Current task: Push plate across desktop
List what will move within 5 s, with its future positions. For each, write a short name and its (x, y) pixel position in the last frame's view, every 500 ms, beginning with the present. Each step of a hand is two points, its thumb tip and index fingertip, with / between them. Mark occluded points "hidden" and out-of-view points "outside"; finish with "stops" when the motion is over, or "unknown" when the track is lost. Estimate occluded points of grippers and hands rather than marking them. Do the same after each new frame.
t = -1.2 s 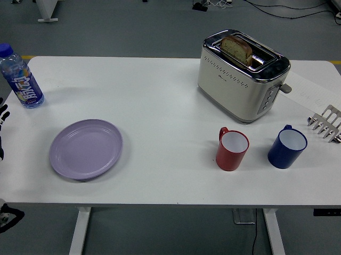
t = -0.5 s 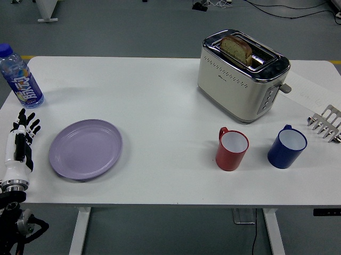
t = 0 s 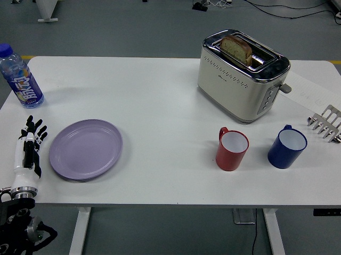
purple plate: (86, 149) (86, 149) (97, 149) (111, 151) (131, 155) (150, 161) (163, 167) (167, 168) stops
black and white robot hand: (29, 142)/(31, 117) (40, 145)/(42, 119) (52, 145)/(56, 119) (66, 143)/(71, 116) (87, 143)/(94, 115) (106, 144)/(117, 117) (118, 148)/(132, 120) (100, 137)/(112, 107) outside outside outside

